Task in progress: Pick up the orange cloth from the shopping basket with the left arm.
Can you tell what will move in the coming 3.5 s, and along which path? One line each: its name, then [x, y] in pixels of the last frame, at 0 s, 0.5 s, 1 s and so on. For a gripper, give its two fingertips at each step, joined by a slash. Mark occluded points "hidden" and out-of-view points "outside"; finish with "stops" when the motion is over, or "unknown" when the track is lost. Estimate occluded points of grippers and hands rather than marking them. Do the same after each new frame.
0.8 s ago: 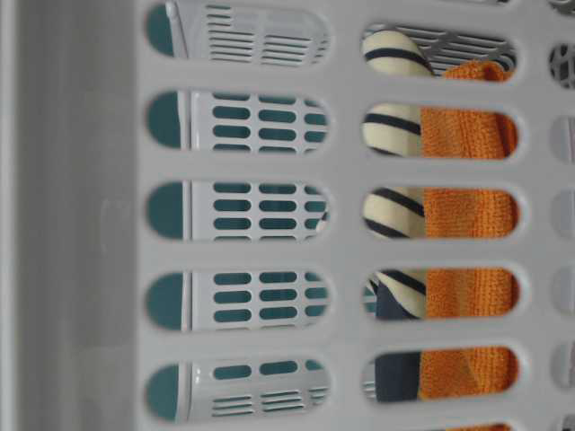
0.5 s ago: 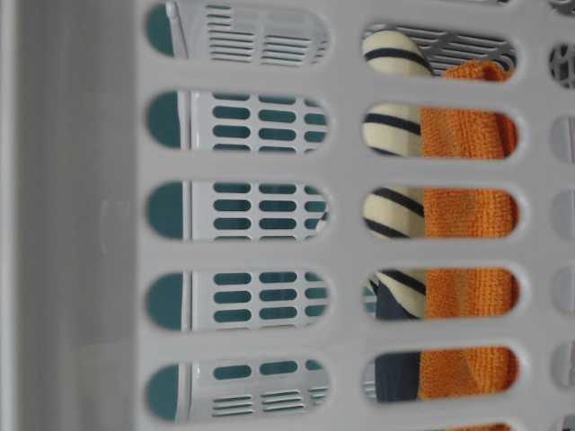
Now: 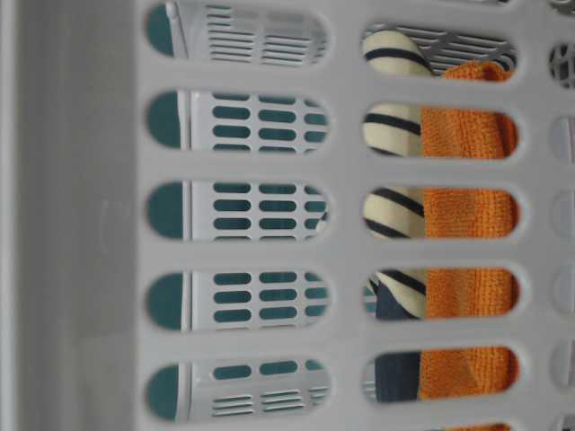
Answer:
orange cloth: [473, 250] [473, 250] [473, 250] [479, 250] [333, 242] hidden hidden hidden
black robot gripper: outside [205, 251]/[210, 277] [375, 242]/[363, 267] [511, 225]/[502, 253] [351, 229]/[342, 249] outside outside outside

